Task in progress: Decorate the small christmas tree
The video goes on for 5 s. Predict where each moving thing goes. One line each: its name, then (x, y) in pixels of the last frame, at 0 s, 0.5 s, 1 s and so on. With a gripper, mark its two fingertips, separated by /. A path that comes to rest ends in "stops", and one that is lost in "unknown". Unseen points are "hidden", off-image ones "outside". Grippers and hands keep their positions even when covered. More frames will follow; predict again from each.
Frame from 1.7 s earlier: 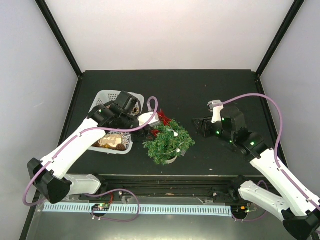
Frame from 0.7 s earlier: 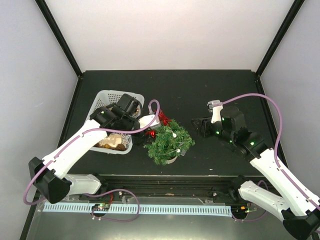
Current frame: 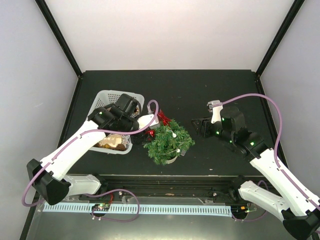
red gift box ornament: (150, 133) (151, 133) (152, 134) (151, 136) (148, 135) (147, 135) (146, 136) (148, 137) stops
left gripper: (149, 137)/(150, 135) (150, 138)/(151, 136) (151, 139)/(152, 136) (151, 139)/(152, 137) (149, 139)/(151, 136) (145, 138)/(150, 132) (138, 134)/(144, 128) (140, 135)/(142, 131) (146, 137)/(147, 134) (145, 136)/(147, 132) (143, 136)/(146, 133)

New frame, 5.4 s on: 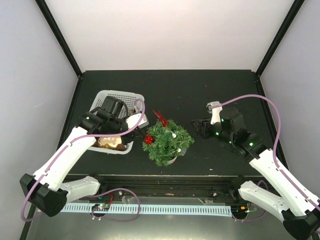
gold gift box ornament: hidden hidden hidden hidden (131, 123) (131, 123) (131, 123) (131, 123) (125, 113) (120, 115) (120, 125)
left gripper: (142, 137)/(145, 133) (140, 135)/(143, 132) (138, 134)/(141, 130) (135, 131)/(138, 127) (124, 124)/(128, 119) (125, 123)/(129, 118) (126, 122)/(129, 118) (127, 122)/(129, 119) (122, 112)/(123, 110) (116, 115)/(117, 113) (115, 125)/(115, 123)
right gripper: (197, 133)/(191, 121) (196, 133)/(191, 121) (196, 133)/(191, 121) (195, 133)/(191, 122) (192, 133)/(190, 122) (192, 134)/(189, 122) (192, 134)/(189, 122) (192, 134)/(189, 122) (195, 132)/(192, 121) (199, 131)/(201, 121) (200, 135)/(204, 125)

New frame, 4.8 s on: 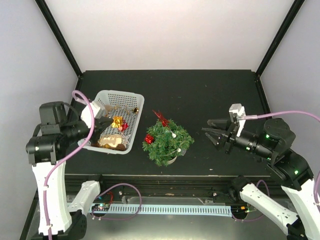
gold gift box ornament: (118, 122) (123, 131) (128, 136) (129, 150) (130, 152) (130, 150) (130, 150) (131, 150) (144, 146) (158, 139) (172, 132)
left gripper: (113, 122)/(114, 119) (118, 131)/(119, 129) (123, 135)/(123, 132) (123, 148)/(124, 146) (124, 151)/(124, 148) (124, 149)/(125, 147) (124, 149)/(124, 146) (124, 149)/(124, 144) (124, 149)/(122, 133) (121, 140)/(122, 129) (119, 132)/(123, 124)
right gripper: (202, 130)/(208, 121) (195, 145)/(196, 133) (145, 151)/(151, 138) (139, 147)/(143, 139) (138, 151)/(140, 144) (135, 154)/(137, 146) (133, 154)/(135, 147) (134, 152)/(135, 150) (147, 150)/(148, 147) (160, 143)/(161, 141) (174, 137)/(175, 135)

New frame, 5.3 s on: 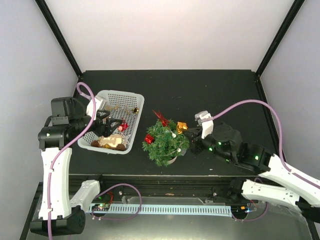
gold gift box ornament: (182, 127) (176, 130) (175, 132) (176, 133) (181, 130) (183, 131) (183, 132) (179, 131) stops
right gripper: (182, 133)/(183, 130) (178, 134)/(179, 132) (177, 136)/(178, 133) (178, 137)/(179, 135) (182, 135)/(183, 132) (185, 135)/(186, 132) (183, 137)/(185, 134) (179, 138)/(183, 132) (177, 139)/(186, 130) (190, 129)/(196, 117) (207, 117)/(209, 105)

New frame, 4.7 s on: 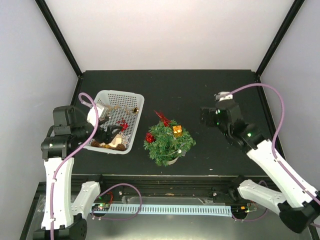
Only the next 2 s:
left gripper: (118, 131)/(123, 127) (115, 126)/(120, 121) (112, 118)/(116, 113) (115, 116)/(117, 110) (120, 128)/(109, 112)
right gripper: (201, 121)/(201, 109) (212, 113)/(216, 102) (210, 107)/(214, 97) (196, 114)/(200, 100) (201, 125)/(218, 113)

